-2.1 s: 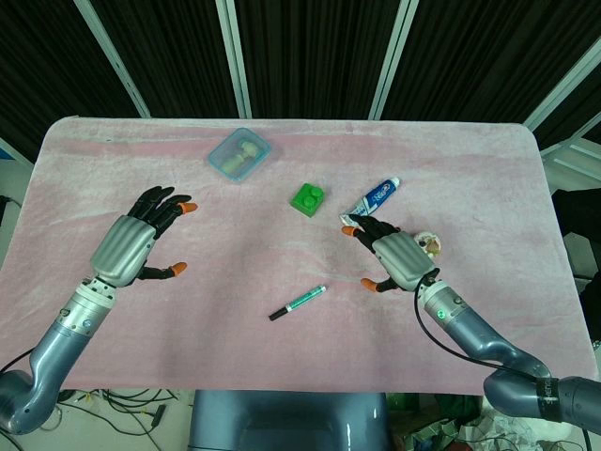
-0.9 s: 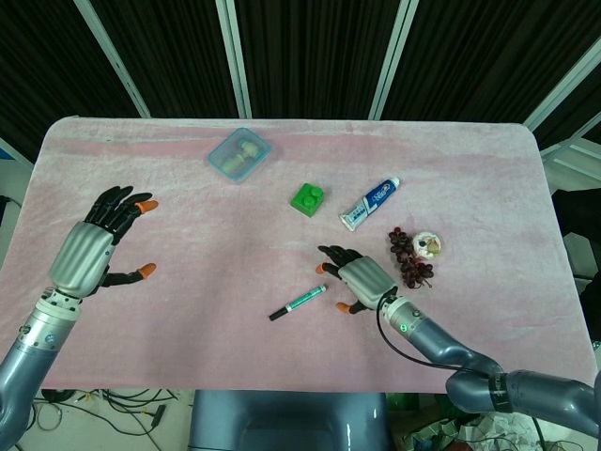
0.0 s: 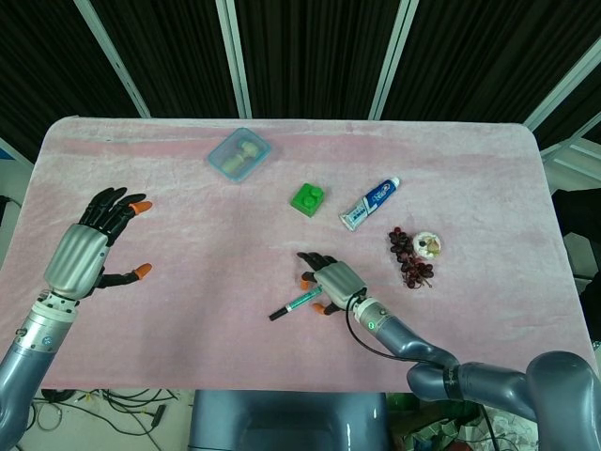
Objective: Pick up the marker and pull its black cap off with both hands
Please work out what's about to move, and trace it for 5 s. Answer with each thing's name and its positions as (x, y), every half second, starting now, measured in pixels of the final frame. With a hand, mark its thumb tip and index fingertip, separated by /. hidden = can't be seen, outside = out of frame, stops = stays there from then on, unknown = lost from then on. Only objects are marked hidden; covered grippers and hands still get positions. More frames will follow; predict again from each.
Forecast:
green and white marker: (303, 300) (303, 300) (303, 300) (302, 301) (305, 301) (318, 289) (338, 266) (328, 265) (314, 269) (305, 274) (304, 276)
black marker cap: (278, 314) (278, 314) (278, 314) (277, 313) (278, 311) (288, 297) (306, 269) (296, 266) (283, 270) (274, 276) (272, 278)
left robot hand: (151, 266)/(152, 204) (149, 264)/(150, 202) (149, 263)/(150, 202) (149, 264)/(150, 203) (157, 271)/(160, 212) (174, 283)/(184, 227) (204, 297)/(219, 249) (233, 296)/(248, 259) (252, 293)/(265, 263) (259, 289)/(270, 266) (259, 289)/(268, 268)
right robot hand: (313, 305)/(304, 288) (307, 304)/(301, 291) (307, 304)/(304, 294) (306, 305)/(304, 296) (309, 305)/(307, 296) (321, 294)/(318, 285) (341, 271)/(339, 260) (330, 270)/(329, 260) (317, 274)/(315, 264) (309, 279)/(307, 269) (307, 282)/(306, 271)

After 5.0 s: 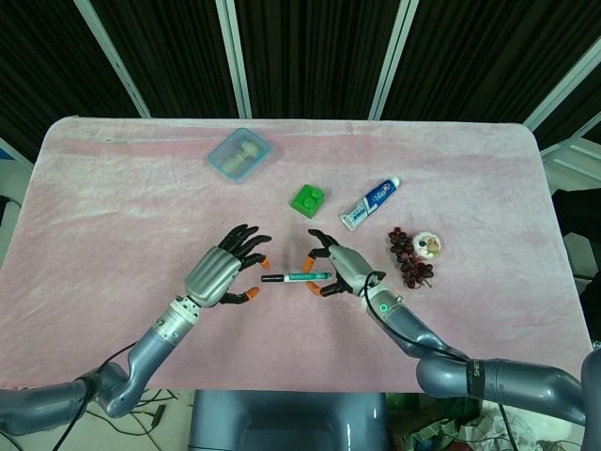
green and white marker: (304, 276) (302, 275) (302, 276) (302, 277) (303, 277) (305, 276) (318, 274) (340, 275) (347, 288) (346, 299) (346, 299)
black marker cap: (272, 278) (271, 278) (269, 278) (269, 279) (270, 278) (269, 277) (254, 275) (221, 274) (204, 276) (214, 281) (235, 292)
left robot hand: (258, 288)/(268, 268) (263, 293)/(271, 273) (264, 289)/(272, 273) (265, 286)/(272, 273) (264, 284)/(271, 273) (262, 282)/(268, 272) (248, 280)/(253, 270) (215, 280)/(219, 269) (199, 282)/(203, 272) (205, 285)/(211, 270) (207, 289)/(215, 242)
right robot hand: (307, 282)/(306, 272) (305, 281)/(304, 271) (305, 281)/(304, 271) (305, 282)/(304, 271) (306, 283)/(305, 272) (308, 281)/(307, 271) (323, 279)/(322, 268) (345, 281)/(344, 271) (351, 294)/(350, 273) (350, 304)/(351, 252) (379, 280)/(386, 221)

